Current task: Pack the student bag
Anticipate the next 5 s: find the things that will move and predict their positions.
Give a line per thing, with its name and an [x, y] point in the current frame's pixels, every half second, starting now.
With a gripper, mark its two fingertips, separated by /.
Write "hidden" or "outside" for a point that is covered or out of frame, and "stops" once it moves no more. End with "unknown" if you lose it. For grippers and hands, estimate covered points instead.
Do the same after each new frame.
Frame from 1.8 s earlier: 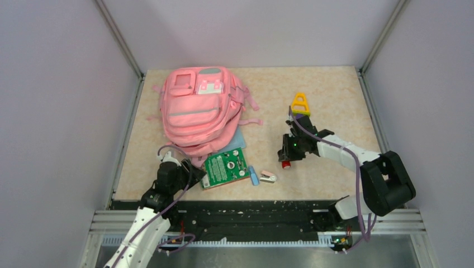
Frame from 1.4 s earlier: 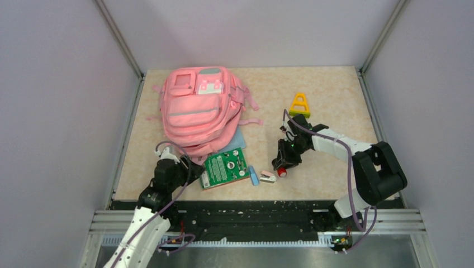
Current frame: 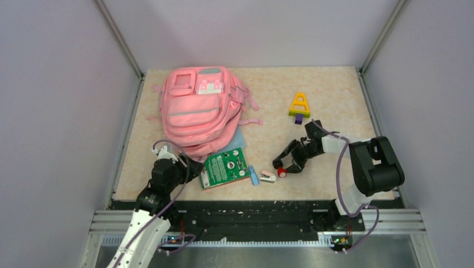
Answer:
green book: [225, 168] [225, 168] [225, 168] [225, 168] [225, 167] [222, 163] [234, 144] [259, 134] [264, 140] [246, 143] [234, 127]
robot's left gripper: [194, 170]/[203, 164] [193, 170]/[204, 164] [190, 172]/[203, 164] [197, 177]/[207, 169] [200, 174]/[205, 170] [194, 175]/[203, 169] [188, 136]/[201, 133] [202, 131]/[220, 136] [204, 128]/[206, 129] [200, 111]/[200, 111] [203, 108]/[203, 108]
robot's right gripper: [275, 161]/[281, 171] [278, 150]/[287, 160] [250, 137]/[262, 136] [236, 155]/[246, 153] [230, 158]/[237, 156] [224, 161]/[225, 161] [243, 134]/[245, 134] [281, 128]/[283, 128] [279, 136]/[281, 137] [258, 137]/[260, 138] [239, 124]/[241, 125]

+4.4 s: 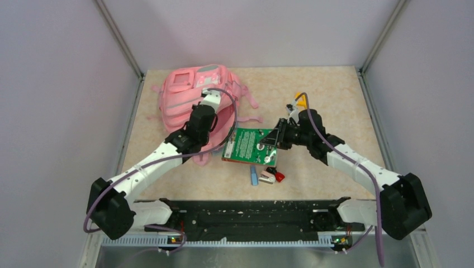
green book: [250, 147] [235, 129] [229, 119] [220, 112] [211, 110] [210, 110] [210, 110] hidden hidden hidden hidden
robot's left gripper: [201, 115]/[201, 115] [202, 108]/[202, 108] [203, 110]/[203, 110] [206, 111]/[206, 111] [207, 111]/[207, 111] [205, 111]/[205, 111] [206, 111]/[218, 114] [187, 144]/[204, 140] [172, 157]/[188, 148] [173, 162]/[188, 153] [180, 160]/[193, 154]
robot's right gripper: [261, 142]/[263, 142] [242, 127]/[243, 128] [236, 117]/[238, 118] [225, 105]/[226, 106] [213, 97]/[216, 100] [223, 105]/[234, 112] [243, 116]/[259, 119] [248, 144]/[263, 140] [238, 147]/[252, 144] [225, 140]/[232, 139] [241, 121]/[241, 121]

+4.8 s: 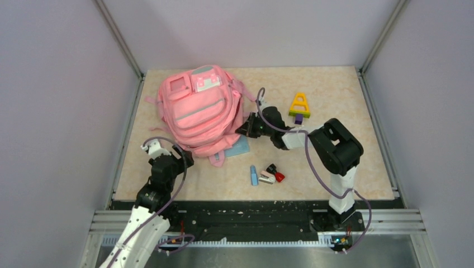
pink backpack: [201, 110] [202, 108] [202, 108] [202, 108] [202, 108] [203, 113] [204, 118] stops
light blue notebook: [230, 139] [235, 136] [236, 135] [236, 135] [236, 136] [237, 141] [238, 147] stops
robot's left gripper: [174, 161]/[189, 152] [186, 156]/[195, 152] [188, 150]/[194, 148] [193, 147]/[194, 146] [193, 145]/[199, 144] [184, 134]/[197, 132] [211, 134]/[229, 141] [211, 133]/[224, 140] [205, 119]/[220, 125] [206, 133]/[226, 142] [207, 133]/[228, 139]
robot's right gripper: [237, 130]/[237, 130] [242, 120]/[242, 120] [242, 121]/[242, 121] [242, 121]/[242, 121] [242, 121]/[242, 121] [229, 145]/[229, 145] [249, 133]/[259, 133] [261, 133]/[271, 133] [257, 128]/[268, 126] [248, 122]/[256, 118] [243, 120]/[247, 119]

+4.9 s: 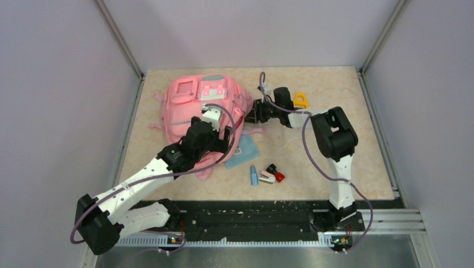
pink backpack: [205, 119] [205, 119] [204, 119] [205, 119] [205, 119] [206, 116] [208, 109] [210, 106] stops
robot's left gripper: [207, 132]/[228, 139] [206, 136]/[226, 142] [207, 135]/[225, 140] [205, 136]/[225, 140] [199, 142]/[216, 142] [206, 139]/[222, 140] [228, 119]/[242, 121] [194, 115]/[212, 113] [185, 123]/[194, 118] [196, 118]/[198, 117] [195, 111]/[195, 111]
robot's right gripper: [244, 120]/[248, 119] [243, 122]/[243, 122] [243, 131]/[243, 131] [232, 147]/[232, 147] [221, 156]/[221, 156] [219, 155]/[219, 155] [242, 135]/[242, 135] [246, 133]/[246, 133] [246, 134]/[246, 134] [248, 134]/[248, 134] [232, 138]/[233, 138]

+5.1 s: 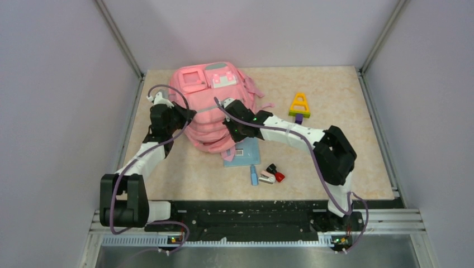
robot's left gripper: [195, 112]/[195, 112] [192, 109]/[192, 109] [189, 107]/[189, 107] [190, 107]/[190, 107] [185, 106]/[185, 106] [181, 112]/[181, 112] [168, 116]/[177, 107] [177, 126]/[189, 118] [181, 126]/[192, 120] [186, 126]/[188, 124] [186, 126]/[187, 125]
robot's right gripper: [233, 138]/[233, 138] [222, 151]/[222, 151] [217, 157]/[217, 157] [199, 156]/[199, 156] [192, 156]/[194, 154] [208, 171]/[214, 156] [252, 121]/[265, 113] [246, 103]/[255, 95] [237, 102]/[242, 95] [240, 104]/[241, 102] [244, 109]/[244, 109]

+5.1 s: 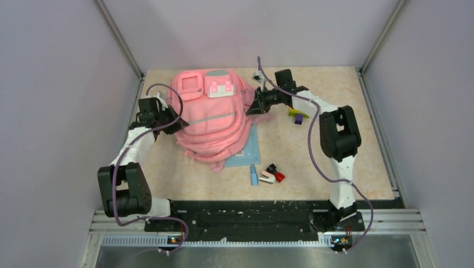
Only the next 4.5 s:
robot's left gripper: [186, 126]/[188, 124] [187, 125]/[189, 124] [183, 123]/[185, 122] [176, 117]/[178, 116] [175, 117]/[177, 116] [177, 119]/[179, 118] [177, 118]/[178, 117] [174, 120]/[181, 116] [170, 117]/[188, 114] [171, 116]/[189, 114]
robot's right gripper: [246, 114]/[247, 113] [243, 132]/[244, 132] [225, 145]/[226, 144] [208, 148]/[208, 148] [204, 149]/[205, 149] [194, 146]/[194, 146] [177, 145]/[178, 144] [185, 154]/[192, 148] [240, 132]/[252, 127] [231, 138]/[241, 136]

